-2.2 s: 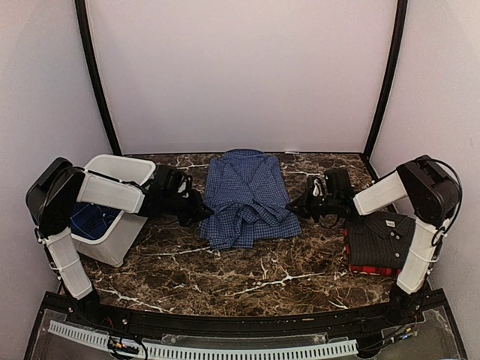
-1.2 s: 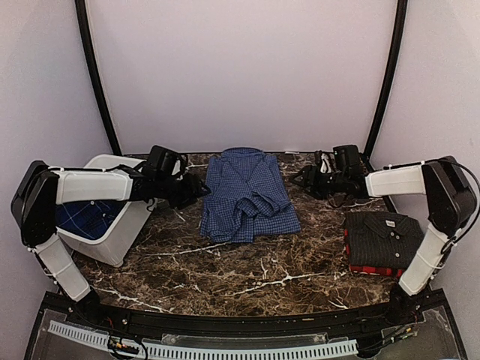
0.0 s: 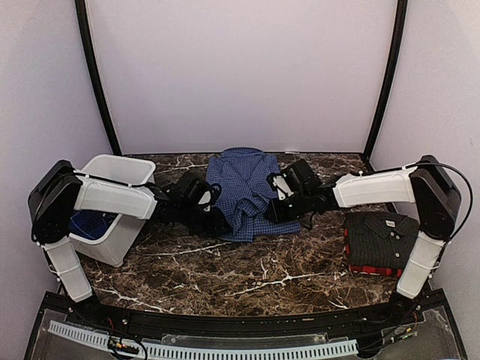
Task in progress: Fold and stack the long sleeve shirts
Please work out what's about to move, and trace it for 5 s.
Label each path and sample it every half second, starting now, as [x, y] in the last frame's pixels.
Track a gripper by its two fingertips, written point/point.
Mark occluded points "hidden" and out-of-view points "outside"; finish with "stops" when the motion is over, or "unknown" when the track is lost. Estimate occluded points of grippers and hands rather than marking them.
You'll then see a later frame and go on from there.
blue checked shirt: [247, 196] [247, 195] [247, 195] [247, 195] [247, 195] [247, 195] [247, 195] [247, 195] [247, 196] [246, 210] [245, 226]
robot's left gripper: [222, 232]/[231, 230] [219, 200]/[221, 199] [223, 187]/[224, 186] [216, 186]/[227, 178] [197, 181]/[213, 173] [197, 217]/[205, 214] [203, 225]/[210, 223] [200, 230]/[208, 227] [205, 232]/[206, 231] [205, 246]/[205, 245] [189, 270]/[194, 269]
robot's right gripper: [265, 217]/[270, 216] [269, 194]/[275, 193] [270, 171]/[278, 170] [260, 185]/[270, 184] [279, 202]/[290, 202] [294, 220]/[304, 220] [292, 224]/[301, 224] [292, 229]/[300, 229] [292, 229]/[297, 229] [299, 244]/[300, 244] [302, 266]/[309, 266]

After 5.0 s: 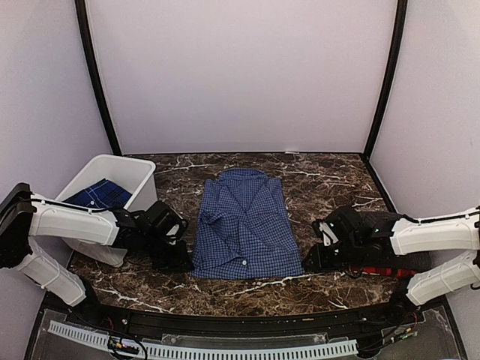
robot's left gripper: [188, 269]/[194, 268] [186, 235]/[198, 231] [193, 230]/[204, 226] [198, 227]/[209, 224] [206, 223]/[209, 222] [205, 219]/[206, 219] [201, 221]/[201, 221] [196, 222]/[206, 220] [195, 211]/[203, 209] [195, 216]/[202, 214] [189, 232]/[197, 229]
robot's right gripper: [302, 265]/[310, 265] [290, 221]/[302, 220] [271, 217]/[282, 216] [269, 218]/[280, 217] [273, 219]/[275, 219] [284, 211]/[284, 211] [290, 211]/[290, 211] [286, 204]/[297, 205] [253, 204]/[258, 204] [225, 221]/[228, 221] [224, 218]/[234, 218]

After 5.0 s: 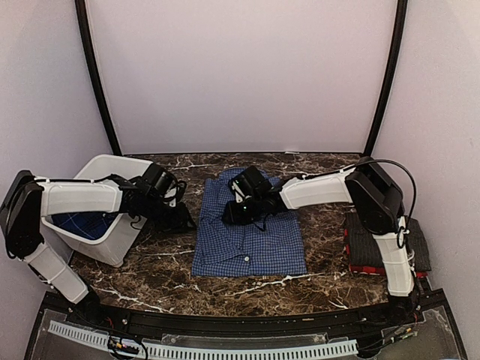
robot's left gripper: [189, 231]/[196, 229] [195, 238]/[202, 236] [194, 250]/[203, 248] [199, 257]/[208, 255] [201, 263]/[211, 261] [209, 255]/[210, 255] [227, 218]/[228, 218] [230, 211]/[241, 206] [201, 218]/[212, 213] [207, 204]/[218, 199] [204, 219]/[212, 215]
robot's right gripper: [224, 219]/[234, 218] [214, 213]/[225, 212] [208, 216]/[224, 213] [206, 192]/[225, 189] [219, 169]/[238, 168] [234, 166]/[253, 165] [247, 173]/[267, 171] [263, 189]/[283, 186] [283, 204]/[301, 202] [272, 202]/[288, 201] [260, 207]/[268, 207]

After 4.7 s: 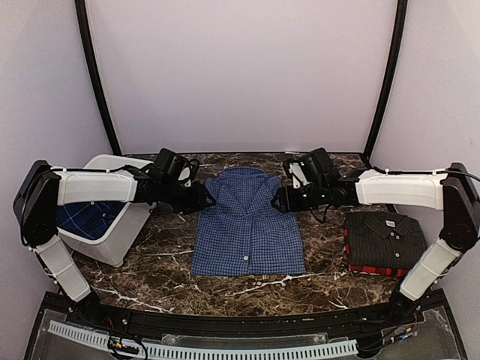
blue checked shirt: [247, 225] [250, 222] [254, 220] stops
robot's left gripper: [205, 207]/[215, 203] [203, 221]/[212, 218] [200, 227]/[208, 224] [206, 217]/[215, 214] [211, 220]/[219, 218] [217, 217]/[219, 216] [212, 217]/[212, 217] [203, 219]/[214, 216] [198, 221]/[209, 218] [197, 253]/[205, 251] [193, 263]/[201, 261]
robot's right gripper: [272, 204]/[286, 203] [259, 206]/[266, 206] [278, 199]/[285, 201] [283, 190]/[292, 192] [276, 187]/[285, 189] [276, 196]/[284, 198] [279, 195]/[287, 198] [282, 183]/[293, 186] [298, 206]/[310, 207] [306, 250]/[314, 251] [307, 266]/[314, 266]

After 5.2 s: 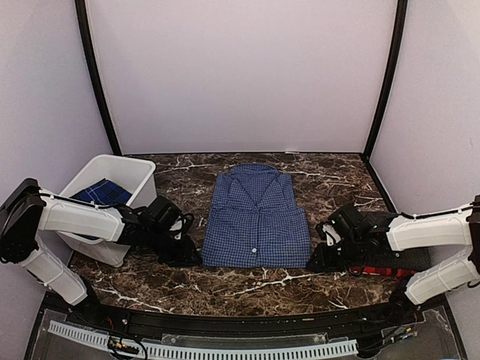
blue checked shirt: [256, 218] [256, 218] [256, 218] [256, 216] [256, 212] [258, 203] [257, 206] [258, 219] [259, 221] stops
robot's left gripper: [194, 264]/[202, 262] [195, 267]/[204, 265] [202, 265]/[207, 264] [203, 268]/[204, 268] [205, 243]/[205, 243] [218, 181]/[219, 180] [223, 185]/[223, 185] [216, 205]/[216, 205] [210, 196]/[212, 195] [206, 188]/[214, 184] [227, 221]/[228, 221]
robot's right gripper: [307, 266]/[314, 267] [304, 264]/[310, 265] [306, 265]/[309, 265] [309, 263]/[309, 263] [312, 231]/[312, 231] [304, 178]/[304, 178] [292, 187]/[292, 187] [306, 207]/[306, 207] [308, 200]/[309, 200] [292, 187]/[301, 190] [276, 200]/[281, 200]

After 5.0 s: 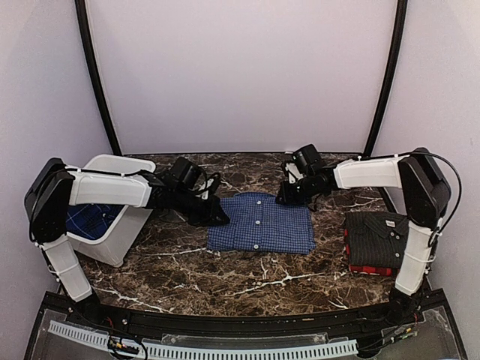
robot's left gripper: [227, 222]/[228, 222] [222, 235]/[223, 235] [221, 234]/[223, 233] [220, 225]/[224, 224] [216, 246]/[220, 245] [215, 246]/[219, 245] [209, 232]/[218, 230] [204, 219]/[216, 216] [205, 226]/[218, 224] [216, 225]/[226, 223] [226, 226]/[228, 226]
robot's right gripper: [276, 201]/[281, 201] [272, 200]/[280, 200] [289, 194]/[298, 196] [293, 188]/[303, 189] [280, 233]/[290, 233] [290, 250]/[300, 251] [293, 240]/[304, 241] [300, 219]/[315, 221] stops

